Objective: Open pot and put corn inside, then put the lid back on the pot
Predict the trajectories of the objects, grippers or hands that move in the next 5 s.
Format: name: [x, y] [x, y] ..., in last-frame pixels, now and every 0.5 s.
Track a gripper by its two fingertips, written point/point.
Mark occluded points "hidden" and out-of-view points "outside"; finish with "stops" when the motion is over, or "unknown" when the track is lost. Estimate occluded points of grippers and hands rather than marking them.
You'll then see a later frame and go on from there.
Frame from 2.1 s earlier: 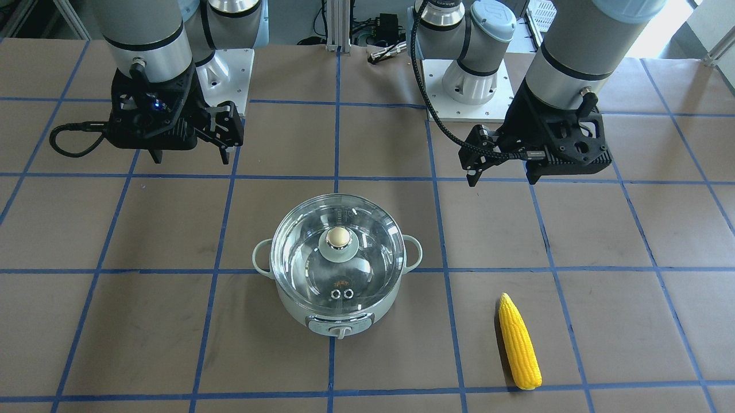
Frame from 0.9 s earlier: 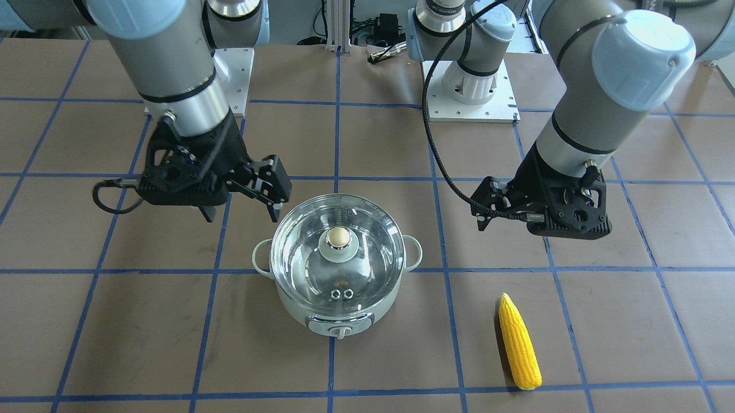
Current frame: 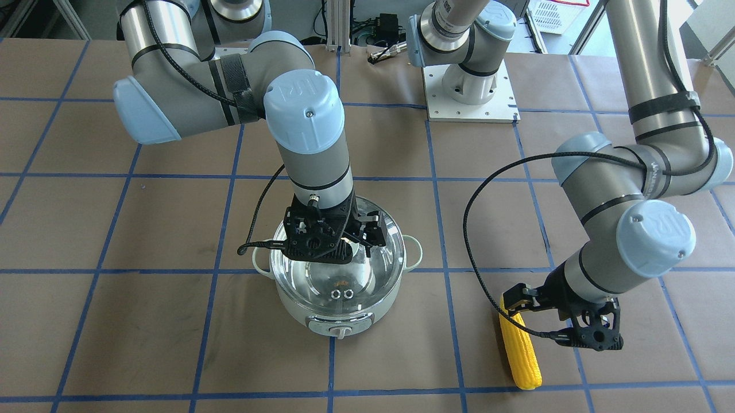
glass pot lid with knob: [338, 248] [338, 248] [338, 248] [338, 248] [338, 248] [336, 247] [334, 246] [313, 244] [201, 235] [89, 226] [75, 225]
yellow corn cob: [519, 342] [519, 342] [528, 340] [543, 337] [559, 333] [554, 327] [546, 320] [524, 310] [438, 284] [352, 258] [338, 260]
robot's left gripper: [559, 314]/[512, 311] [542, 329]/[500, 326] [534, 331]/[494, 329] [524, 332]/[505, 332] [555, 322]/[533, 324] [564, 305]/[547, 306] [559, 303]/[542, 305] [524, 294]/[506, 296] [452, 271]/[434, 273] [354, 239]/[337, 239] [334, 242]/[317, 241]
robot's right gripper: [366, 251]/[315, 248] [364, 249]/[315, 245] [359, 248]/[316, 244] [352, 246]/[309, 242] [355, 246]/[312, 242] [351, 247]/[318, 244] [348, 246]/[322, 244] [337, 230]/[309, 228] [230, 225]/[198, 226] [97, 215]/[61, 218] [70, 212]/[35, 216]

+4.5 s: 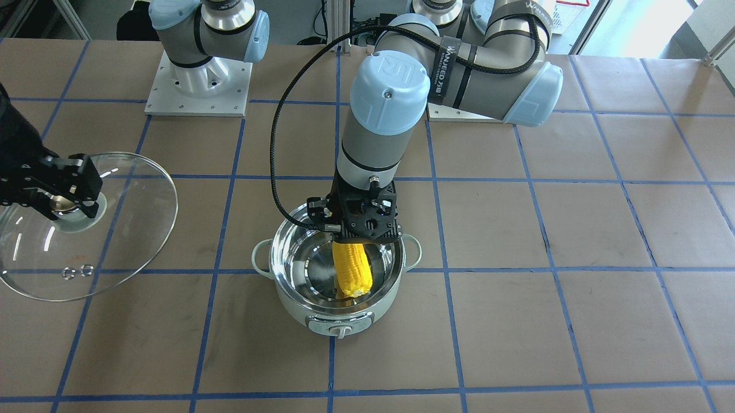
glass pot lid with knob: [86, 226] [75, 225] [69, 224] [75, 223] [82, 223] [124, 234] [207, 245] [287, 249] [331, 249] [335, 249] [339, 249]
yellow corn cob: [350, 257] [338, 260] [329, 263] stops
robot's left gripper: [353, 238]/[335, 239] [334, 242]/[317, 241] [335, 244]/[319, 243] [335, 248]/[318, 247] [349, 242]/[309, 239] [371, 223]/[323, 221] [466, 226]/[413, 225] [504, 204]/[447, 203] [527, 194]/[470, 196] [563, 189]/[507, 195] [564, 188]/[508, 194]
robot's right gripper: [95, 215]/[59, 217] [71, 212]/[35, 216] [72, 212]/[37, 215] [74, 211]/[39, 214] [86, 212]/[51, 214] [128, 222]/[94, 222] [216, 237]/[184, 235] [305, 244]/[276, 241] [353, 240]/[326, 237] stops

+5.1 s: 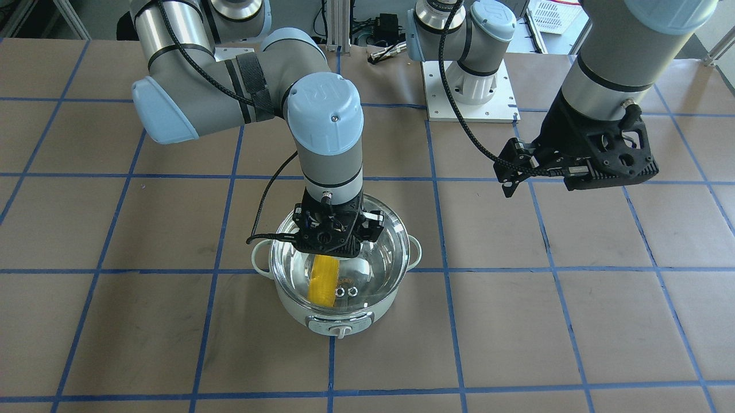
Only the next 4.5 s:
robot's right gripper: [354, 244]/[328, 242] [351, 245]/[325, 243] [352, 245]/[326, 243] [350, 245]/[324, 243] [353, 248]/[327, 246] [356, 249]/[322, 247] [319, 238]/[263, 239] [221, 185]/[155, 188] [209, 180]/[144, 183] [208, 182]/[143, 186]

